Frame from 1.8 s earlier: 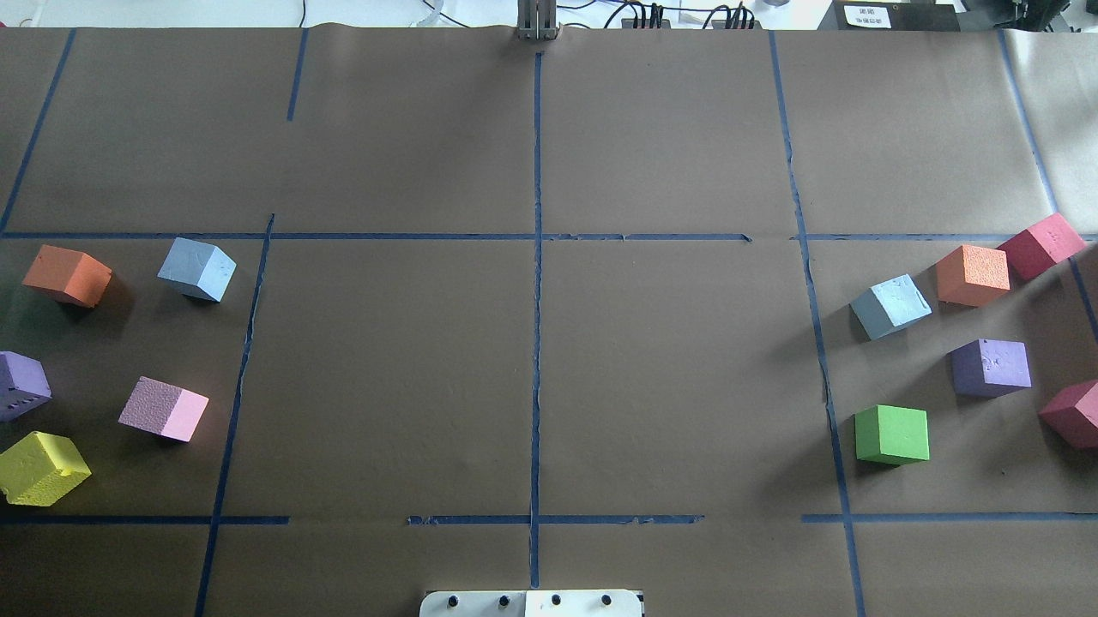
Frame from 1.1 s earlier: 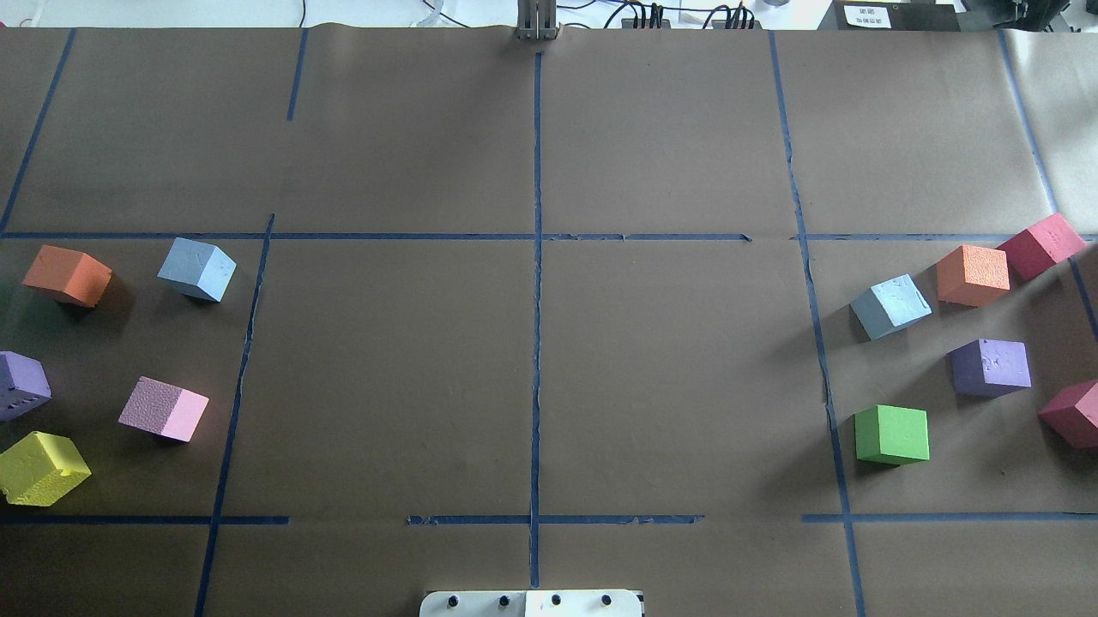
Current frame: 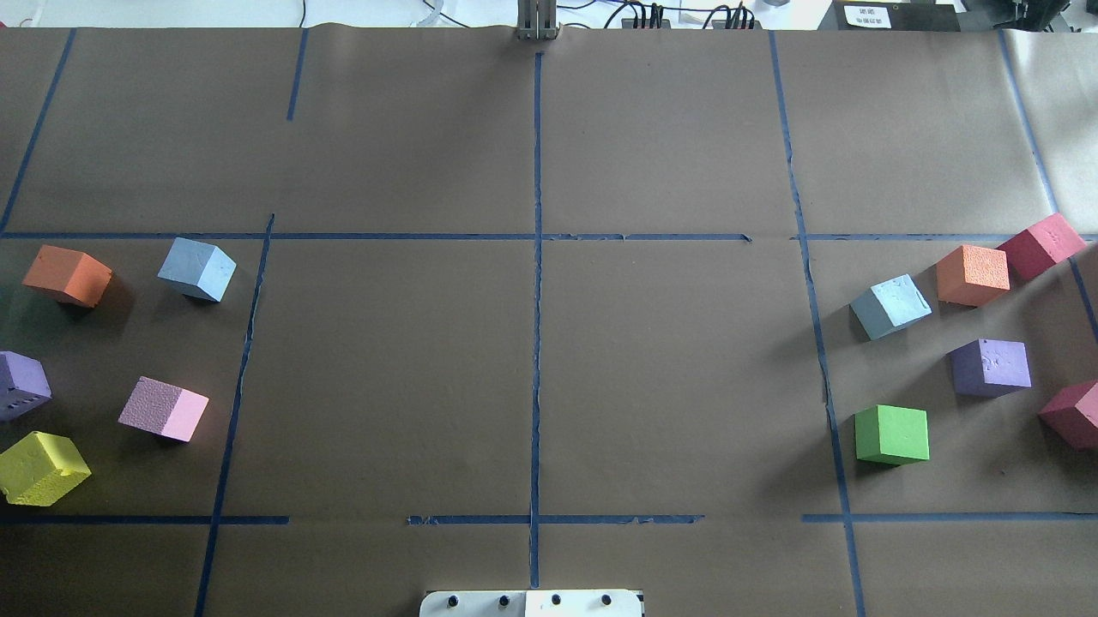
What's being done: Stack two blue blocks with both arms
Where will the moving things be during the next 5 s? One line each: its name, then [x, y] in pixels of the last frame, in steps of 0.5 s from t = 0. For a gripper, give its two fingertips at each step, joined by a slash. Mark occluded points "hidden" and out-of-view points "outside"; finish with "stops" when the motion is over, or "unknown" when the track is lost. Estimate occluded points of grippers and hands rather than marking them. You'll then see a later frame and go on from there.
light blue block: [890, 307] [890, 307] [890, 307] [890, 307] [890, 307] [890, 307] [881, 300] [837, 268] [750, 247] [606, 266] [541, 281]
robot's right gripper: outside [1040, 205]/outside [927, 252]/[989, 246] [886, 289]/[944, 279] [864, 309]/[920, 296] [856, 319]/[912, 305] [856, 320]/[896, 309] [838, 289]/[872, 281] [705, 249]/[743, 243] [553, 267]/[592, 267] [518, 284]/[556, 286]

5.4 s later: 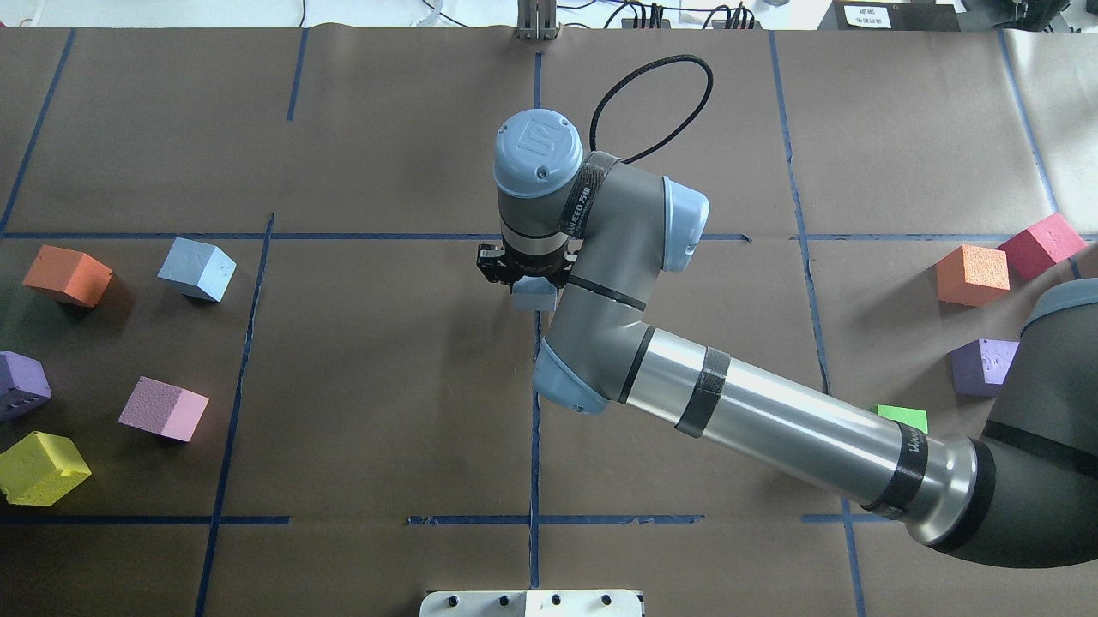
robot's left gripper: outside outside outside outside outside outside outside [60, 228]/[125, 247] [133, 246]/[194, 261] [155, 250]/[215, 265] [176, 261]/[232, 276]
robot's right gripper: [516, 286]/[553, 289] [515, 289]/[552, 292] [504, 287]/[562, 291] [495, 280]/[557, 284] [496, 254]/[568, 261] [613, 203]/[695, 203] [847, 175]/[928, 158] [993, 169]/[1069, 148] [1030, 176]/outside stops

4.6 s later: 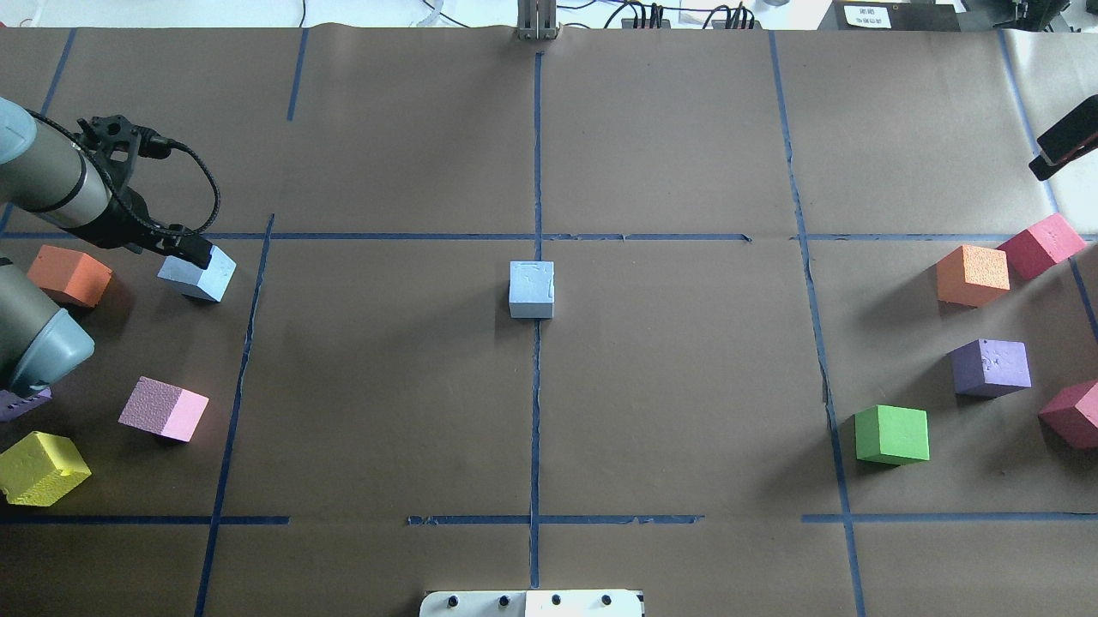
light blue block: [197, 269] [197, 269] [197, 269] [219, 255] [247, 238] [307, 231] [439, 248] [526, 263] [534, 271] stops
robot's left gripper: [158, 251]/[217, 266] [177, 262]/[233, 277] [183, 261]/[235, 276] [189, 261]/[222, 271] [191, 241]/[232, 250] [301, 218]/[346, 221] [458, 230]/[501, 229] [510, 261]/[550, 260] [513, 268]/[553, 267] stops
robot's right gripper: [1032, 178]/outside [1031, 177]/outside [1030, 175]/outside [1028, 174]/outside [1027, 173]/outside [1060, 170]/outside outside outside stops

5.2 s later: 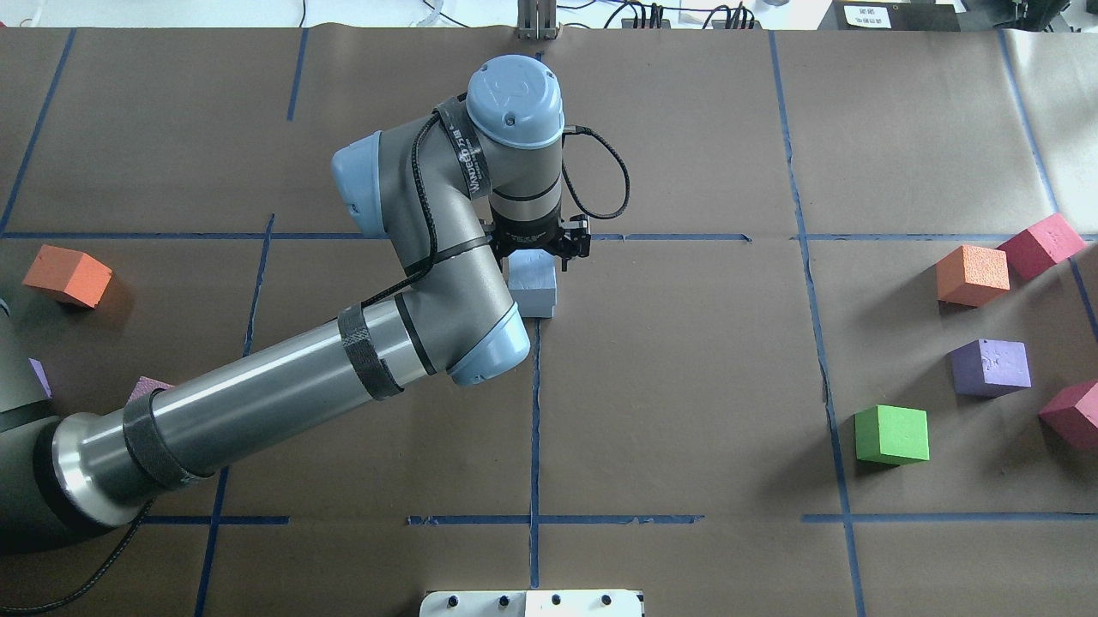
robot's left gripper: [503, 266]/[561, 265] [496, 243]/[564, 240] [451, 231]/[529, 226] [266, 233]/[349, 241] [54, 195]/[137, 208] outside outside outside outside outside outside

